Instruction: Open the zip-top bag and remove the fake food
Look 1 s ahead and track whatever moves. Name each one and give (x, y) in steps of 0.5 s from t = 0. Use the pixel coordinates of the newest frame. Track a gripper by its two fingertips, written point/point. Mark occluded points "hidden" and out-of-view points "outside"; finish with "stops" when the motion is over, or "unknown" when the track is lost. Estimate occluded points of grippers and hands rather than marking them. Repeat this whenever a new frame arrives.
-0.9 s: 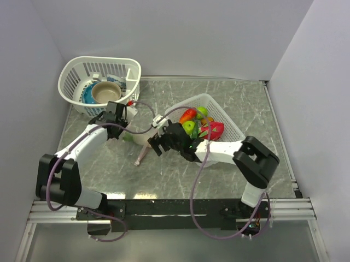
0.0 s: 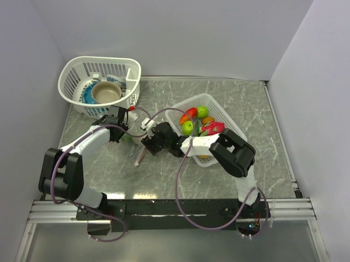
white toy radish with green leaves: (137, 139) (154, 136) (190, 110)
robot's right gripper: (147, 147)/(154, 138) (160, 147)/(167, 140) (192, 126)/(202, 123)

